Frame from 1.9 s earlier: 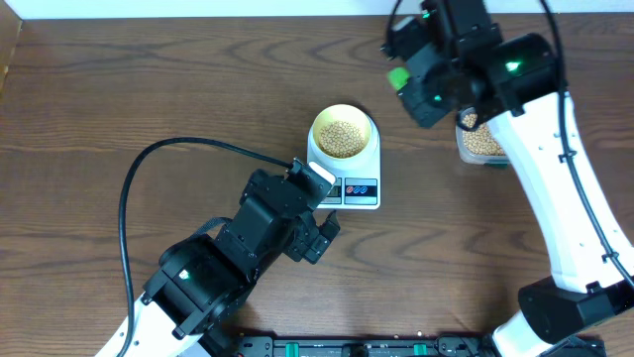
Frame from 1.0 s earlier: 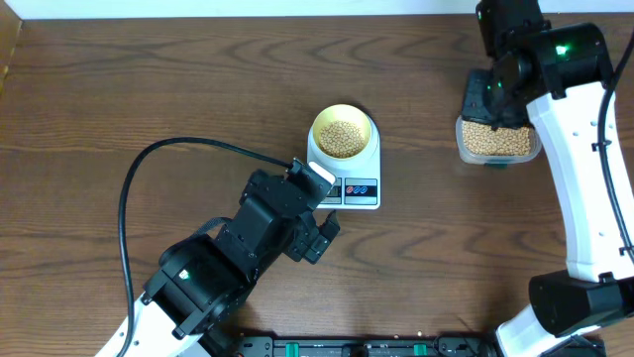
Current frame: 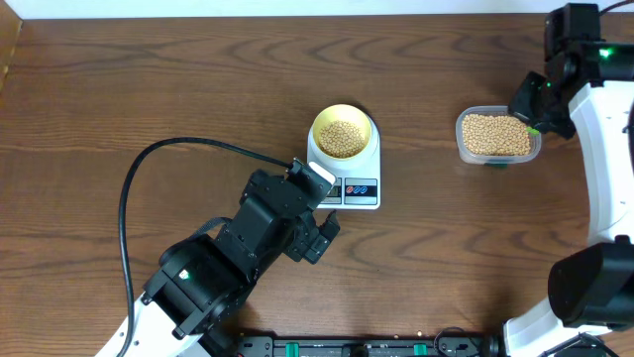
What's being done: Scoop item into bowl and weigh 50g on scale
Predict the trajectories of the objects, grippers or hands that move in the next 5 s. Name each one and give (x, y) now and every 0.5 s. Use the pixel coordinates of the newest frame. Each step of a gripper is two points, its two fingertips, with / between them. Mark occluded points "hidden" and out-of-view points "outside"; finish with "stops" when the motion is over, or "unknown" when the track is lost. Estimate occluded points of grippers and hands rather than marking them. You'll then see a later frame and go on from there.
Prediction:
green plastic scoop: (534, 125) (520, 133) (506, 139) (494, 132) (499, 133) (513, 134) (497, 143) (484, 114) (425, 89) (384, 95) (365, 112)
robot's right gripper: (534, 120)/(534, 120) (514, 136)/(514, 136) (508, 134)/(508, 134) (494, 127)/(494, 127) (495, 131)/(495, 131) (521, 132)/(521, 132) (510, 148)/(510, 148) (497, 123)/(497, 123) (434, 92)/(434, 92) (394, 101)/(394, 101) (381, 118)/(381, 118)

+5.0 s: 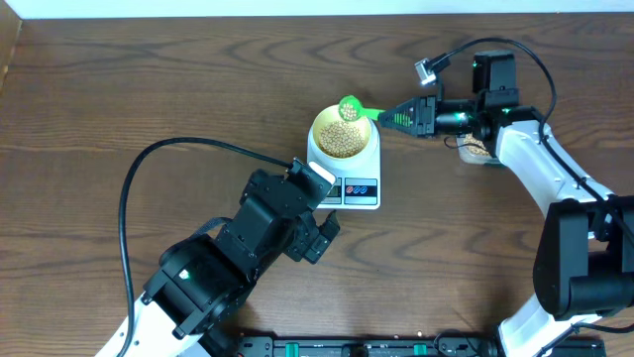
green plastic scoop: (365, 112) (367, 123) (375, 113) (367, 117) (361, 121) (361, 122) (360, 122) (357, 122) (355, 122) stops
robot's right gripper: (381, 118)/(381, 118) (379, 130)/(379, 130) (387, 116)/(387, 116) (371, 124)/(371, 124) (369, 127)/(369, 127) (368, 129)/(368, 129) (370, 128)/(370, 128) (370, 129)/(370, 129) (367, 130)/(367, 130) stops

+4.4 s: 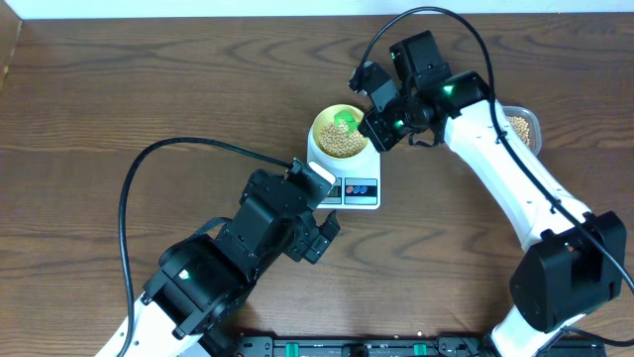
green plastic scoop: (353, 122) (352, 122) (352, 122) (352, 122) (351, 122) (350, 121) (350, 121) (349, 117) (368, 105) (412, 112) (462, 125)
robot's right gripper: (362, 129)/(362, 129) (362, 129)/(362, 129) (363, 128)/(363, 128) (363, 128)/(363, 128) (362, 127)/(362, 127) (360, 127)/(360, 127) (360, 127)/(360, 127) (360, 126)/(360, 126) (379, 108)/(379, 108) (425, 100)/(425, 100) (491, 102)/(491, 102)

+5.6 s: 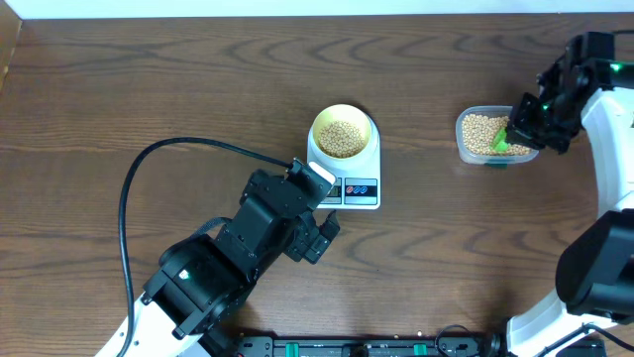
green plastic scoop: (505, 137) hidden hidden (386, 80) hidden hidden hidden (346, 131) stops
robot's right gripper: (511, 137)/(511, 137) (510, 111)/(510, 111) (517, 119)/(517, 119) (408, 83)/(408, 83) (360, 123)/(360, 123) (366, 130)/(366, 130) (361, 133)/(361, 133) (356, 135)/(356, 135) (355, 139)/(355, 139) (352, 139)/(352, 139) (355, 131)/(355, 131)

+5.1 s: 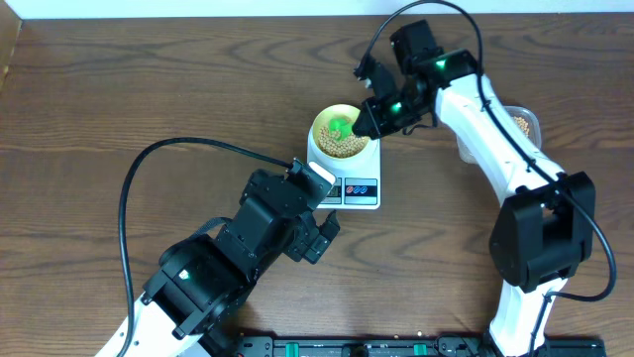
green plastic scoop: (347, 128) (358, 114) (403, 93) (388, 96) (369, 106) (364, 112) (364, 116) (361, 117) (359, 118) (356, 118) (353, 118)
robot's right gripper: (358, 129)/(358, 129) (371, 115)/(371, 115) (413, 96)/(413, 96) (418, 94)/(418, 94) (377, 114)/(377, 114) (376, 110)/(376, 110) (372, 122)/(372, 122) (373, 109)/(373, 109) (369, 117)/(369, 117) stops

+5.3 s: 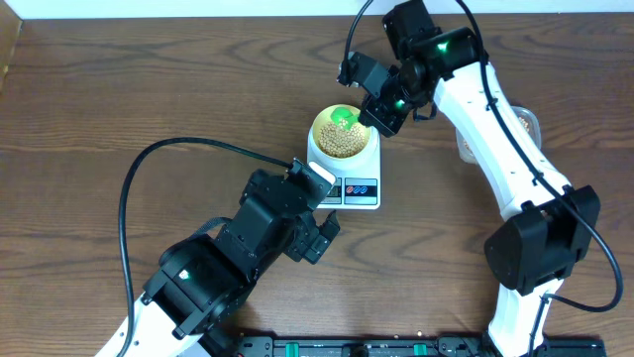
green plastic scoop: (351, 118) (347, 119) (356, 112) (371, 99) (371, 98) (361, 111) (364, 120) (359, 126) (359, 127) (354, 125) (350, 123)
robot's right gripper: (364, 119)/(364, 119) (357, 121)/(357, 121) (370, 118)/(370, 118) (388, 100)/(388, 100) (388, 100)/(388, 100) (369, 116)/(369, 116) (378, 122)/(378, 122) (369, 130)/(369, 130) (370, 130)/(370, 130) (367, 125)/(367, 125) (361, 124)/(361, 124)

